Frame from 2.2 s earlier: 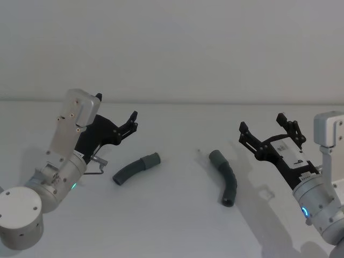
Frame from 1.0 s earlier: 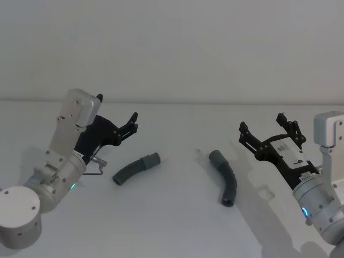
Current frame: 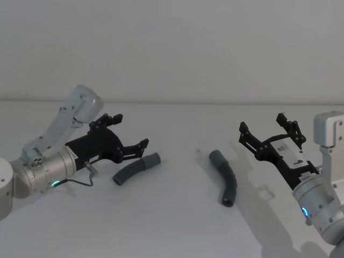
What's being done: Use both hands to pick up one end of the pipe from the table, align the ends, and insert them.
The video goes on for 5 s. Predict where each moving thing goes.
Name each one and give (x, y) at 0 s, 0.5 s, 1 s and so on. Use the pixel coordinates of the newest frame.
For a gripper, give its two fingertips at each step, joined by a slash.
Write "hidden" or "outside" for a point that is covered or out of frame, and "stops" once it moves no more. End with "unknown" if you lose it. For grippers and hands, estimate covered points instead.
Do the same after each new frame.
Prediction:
left gripper: (121, 116)/(147, 140) (131, 129)/(154, 153) (137, 137)/(157, 162) (138, 140)/(159, 164) (139, 144)/(161, 166) (139, 148)/(161, 171) (140, 151)/(162, 174) (142, 152)/(162, 175) (143, 154)/(162, 175) (145, 155)/(163, 176) (147, 156)/(161, 174)

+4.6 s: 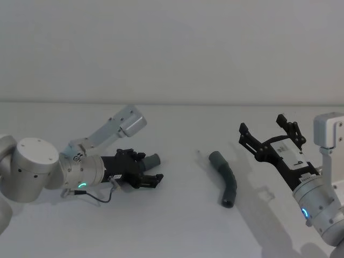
left gripper: (145, 155)/(163, 176) (147, 157)/(161, 173) (148, 158)/(160, 172) stops
right gripper: (242, 124)/(280, 115) (242, 124)/(280, 115) (236, 126)/(273, 117) (223, 135)/(259, 125) (217, 143)/(252, 132) (216, 153)/(251, 142) (217, 163)/(251, 152) (215, 168)/(248, 157) (213, 171)/(245, 160) (211, 173)/(244, 162) (210, 174)/(242, 164)

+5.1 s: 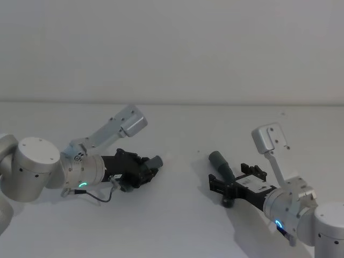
gray hose with white connector: (142, 170) (142, 170) (142, 170) (142, 170) (143, 169) (143, 168) (144, 166) (146, 160) (148, 153) (149, 147) (149, 154)
gray hose with socket end: (227, 177) (227, 177) (227, 177) (225, 177) (224, 176) (224, 174) (223, 172) (226, 169) (229, 165) (232, 162) (227, 167)
left gripper: (149, 159)/(158, 170) (149, 159)/(158, 170) (149, 159)/(158, 170) (149, 159)/(158, 170) (149, 158)/(158, 169) (150, 157)/(159, 167) (150, 155)/(160, 166) (153, 149)/(161, 161) (156, 142)/(163, 156) (159, 135)/(164, 150) (160, 143)/(164, 158)
right gripper: (210, 175)/(242, 164) (209, 176)/(241, 166) (207, 177)/(240, 166) (213, 175)/(233, 168) (216, 172)/(230, 167) (217, 170)/(229, 165) (217, 167)/(229, 163) (220, 165)/(230, 159) (223, 163)/(232, 155) (226, 162)/(234, 150) (221, 168)/(228, 155)

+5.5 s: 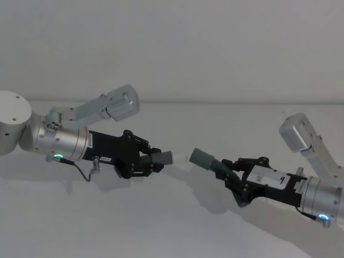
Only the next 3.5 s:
gray hose with white connector: (149, 161) (149, 161) (149, 160) (149, 158) (151, 158) (154, 159) (156, 161) (157, 163)
left gripper: (161, 150)/(163, 166) (162, 151)/(164, 167) (160, 150)/(164, 166) (161, 148)/(164, 163) (163, 148)/(166, 163) (166, 149)/(169, 164) (168, 151)/(171, 166) (170, 153)/(173, 168)

